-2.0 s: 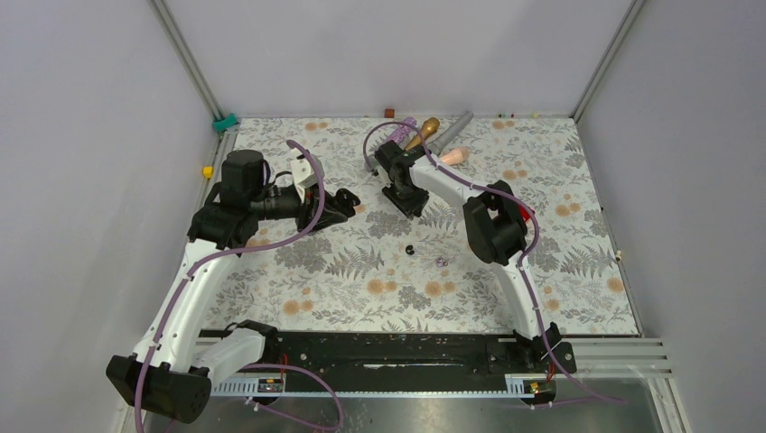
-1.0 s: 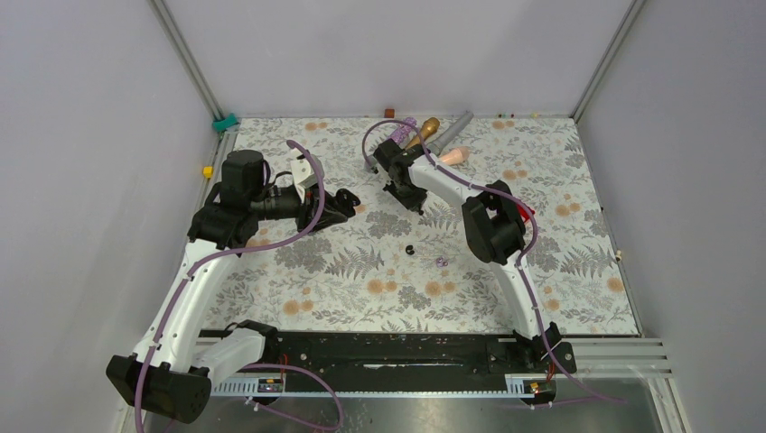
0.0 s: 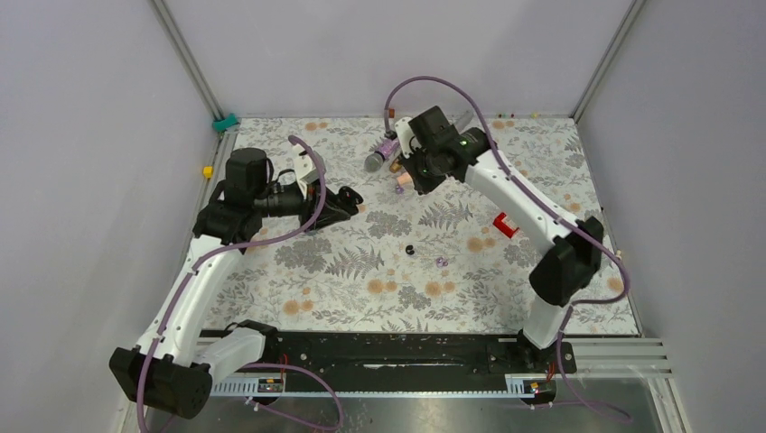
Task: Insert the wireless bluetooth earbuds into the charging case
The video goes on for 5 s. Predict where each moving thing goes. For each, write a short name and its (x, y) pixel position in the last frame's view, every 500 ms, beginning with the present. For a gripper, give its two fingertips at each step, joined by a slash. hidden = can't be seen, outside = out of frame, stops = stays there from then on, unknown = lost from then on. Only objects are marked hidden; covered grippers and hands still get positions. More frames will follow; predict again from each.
black charging case: (349, 199) (361, 209) (374, 220) stops
robot's left gripper: (348, 207)/(351, 214) (364, 217)/(366, 224) (374, 230)/(375, 236) (376, 234)/(376, 240) stops
robot's right gripper: (418, 188)/(419, 187) (412, 182)/(412, 181) (389, 201)/(389, 200) (381, 212)/(382, 212) (379, 217)/(379, 216) (377, 218)/(377, 217) (375, 220)/(375, 219) (371, 224)/(372, 221) (376, 224)/(379, 214) (374, 224)/(374, 223) (375, 225)/(376, 222)

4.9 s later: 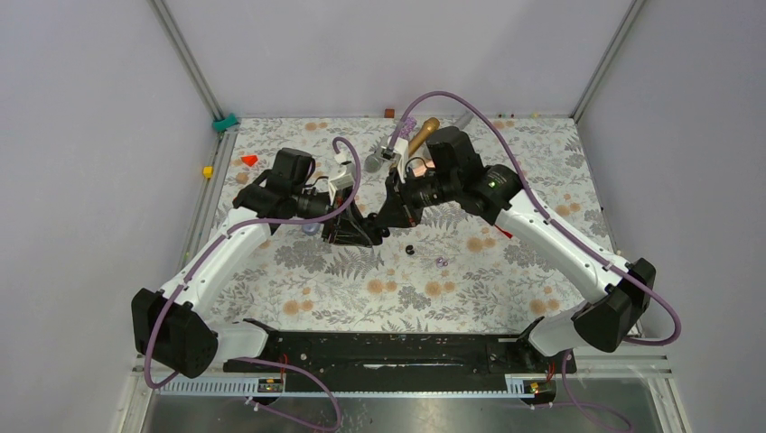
black charging case: (376, 227) (366, 218) (353, 215) (340, 213) stops
black earbud: (409, 250) (409, 250) (409, 250) (409, 250) (409, 250) (410, 250) (414, 250) (417, 249) (420, 248) stops
robot's left gripper: (375, 237)/(374, 243) (365, 227)/(365, 233) (338, 212)/(340, 219) (335, 219)/(337, 227) stops
robot's right gripper: (374, 224)/(374, 223) (404, 216)/(406, 207) (405, 236)/(410, 231) (402, 256)/(408, 252) (399, 255)/(405, 250) (402, 254)/(408, 248) (406, 252)/(411, 247) (415, 249)/(417, 247) (420, 247)/(420, 247) stops

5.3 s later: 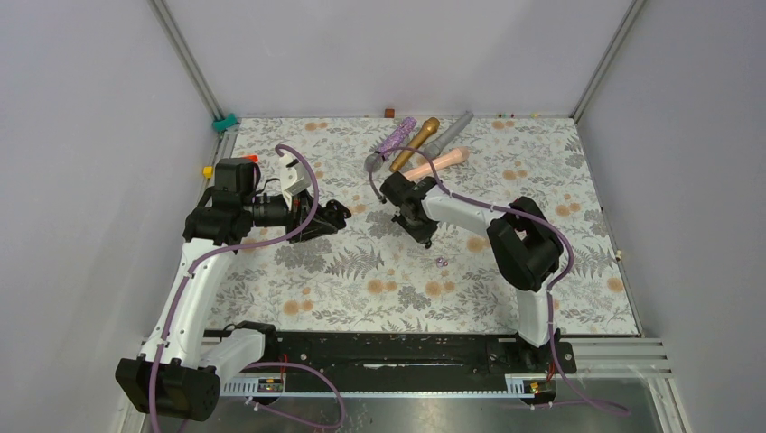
black earbud: (427, 244) (429, 243) (431, 243) (431, 243) (430, 243) (429, 244) (427, 244) (426, 232) (427, 205) (427, 176) (403, 184)
robot's right gripper: (427, 239)/(428, 238) (430, 236)/(432, 235) (431, 236)/(436, 235) (436, 242)/(441, 241) (433, 242)/(438, 241) (430, 243)/(435, 242) (429, 242)/(430, 242) (428, 231)/(429, 231) (430, 210)/(431, 210) (431, 172)/(432, 172) (409, 180)/(410, 180)

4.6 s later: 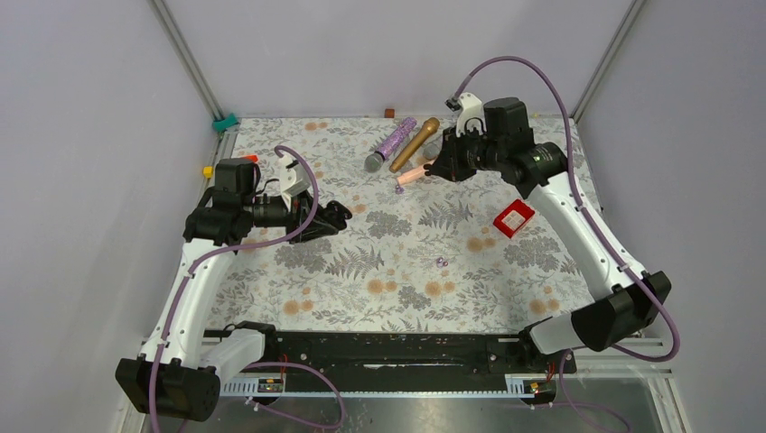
black charging case: (337, 214) (339, 218) (341, 221) (344, 224) (346, 227) (344, 231) stops
black earbud: (427, 167) (393, 190) hidden hidden hidden hidden hidden hidden hidden hidden hidden
robot's left gripper: (337, 221)/(339, 229) (339, 225)/(340, 233) (340, 225)/(341, 232) (343, 229)/(344, 236) (346, 235)/(346, 242) stops
robot's right gripper: (430, 170)/(431, 169) (398, 190)/(399, 189) (371, 214)/(371, 213) (360, 228)/(361, 227) (358, 232)/(359, 231) (356, 234)/(356, 233) (355, 237)/(355, 235) (352, 239)/(353, 237) (349, 242)/(350, 237) (352, 245)/(354, 235) (360, 224)/(364, 215)

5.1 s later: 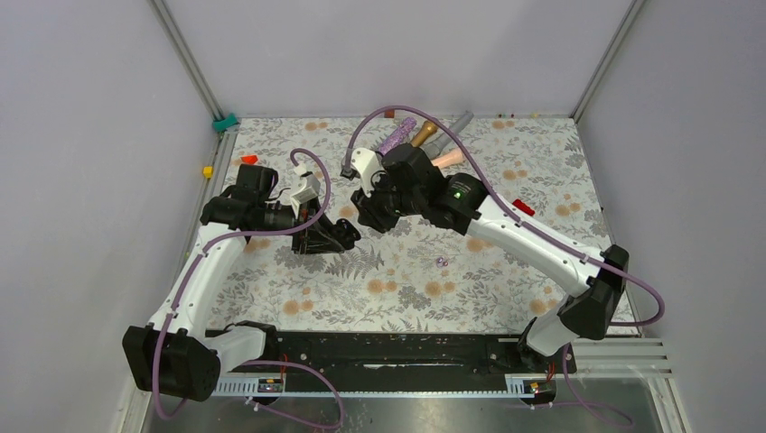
black charging case: (346, 233) (343, 237) (343, 236) (348, 230) (355, 220) (400, 209) (434, 209) (440, 211) (435, 207) stops
robot's left gripper: (346, 241)/(345, 247) (346, 241)/(345, 247) (346, 240)/(345, 247) (346, 236)/(346, 243) (357, 224)/(359, 231) (401, 213)/(404, 218) (440, 210)/(444, 213) (443, 224)/(449, 224) (432, 213)/(439, 213) (429, 215)/(443, 211) (420, 221)/(446, 215)
robot's right gripper: (359, 221)/(363, 213) (352, 233)/(356, 226) (355, 235)/(366, 212) (393, 186)/(420, 160) (437, 186)/(469, 163) (478, 182)/(517, 165) (496, 178)/(538, 164) stops

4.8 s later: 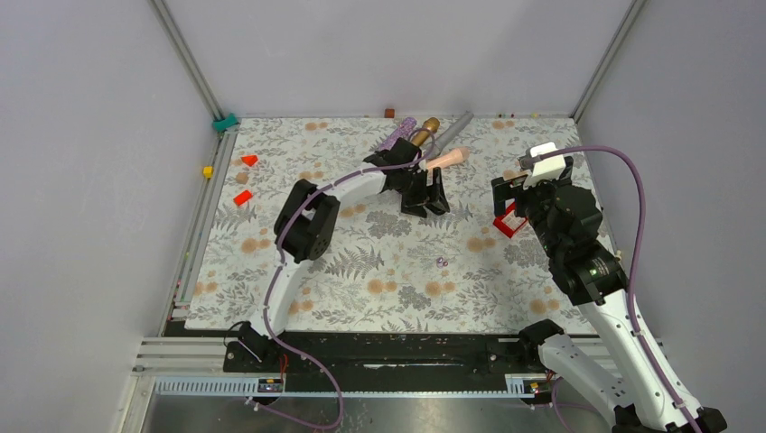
lavender charging case: hidden (311, 224) (311, 224) hidden (314, 221) (314, 221) (319, 222) (348, 224) hidden hidden hidden
robot's left gripper: (426, 216)/(448, 211) (410, 202)/(435, 200) (360, 167)/(383, 173) (310, 203)/(321, 229) (304, 205)/(307, 233) (308, 211)/(310, 238) (311, 218)/(312, 236) (335, 222)/(338, 240) (365, 198)/(371, 218) (384, 201)/(391, 221) (390, 205)/(397, 225)
robot's right gripper: (495, 180)/(537, 168) (493, 181)/(533, 168) (491, 182)/(531, 168) (489, 183)/(529, 168) (489, 184)/(528, 169) (487, 184)/(527, 169) (487, 184)/(526, 169) (470, 190)/(506, 175) (428, 202)/(453, 195) (397, 196)/(412, 200) (388, 202)/(400, 205)

